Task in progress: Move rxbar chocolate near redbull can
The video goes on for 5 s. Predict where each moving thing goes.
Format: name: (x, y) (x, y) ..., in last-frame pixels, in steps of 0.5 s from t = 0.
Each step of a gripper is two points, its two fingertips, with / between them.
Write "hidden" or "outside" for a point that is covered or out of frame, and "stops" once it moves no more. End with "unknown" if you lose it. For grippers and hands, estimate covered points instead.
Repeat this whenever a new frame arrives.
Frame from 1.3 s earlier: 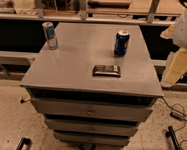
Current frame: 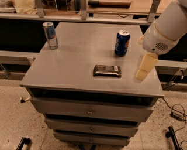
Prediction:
black rxbar chocolate bar: (107, 71) (107, 71) (107, 71) (107, 71) (107, 71) (106, 72) (106, 73) (101, 65) (94, 55) (86, 47) (77, 45)
robot gripper with yellow fingers: (137, 81)/(138, 42) (127, 83)/(128, 47) (117, 85)/(117, 52) (109, 85)/(109, 57) (105, 82)/(106, 63) (105, 80)/(106, 65) (105, 78)/(105, 67) (100, 70)/(100, 59) (93, 60)/(94, 49) (85, 52)/(86, 42) (76, 49)/(77, 39)

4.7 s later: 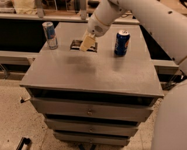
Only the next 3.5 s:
black rxbar chocolate bar: (84, 46) (75, 44) (71, 45) (70, 47) (69, 47) stops
robot gripper with yellow fingers: (82, 51)/(83, 41) (73, 48)/(74, 39) (69, 49)/(70, 41) (67, 51)/(68, 42) (66, 51)/(68, 43) (64, 53)/(68, 39) (65, 53)/(71, 33) (74, 49)/(79, 28)

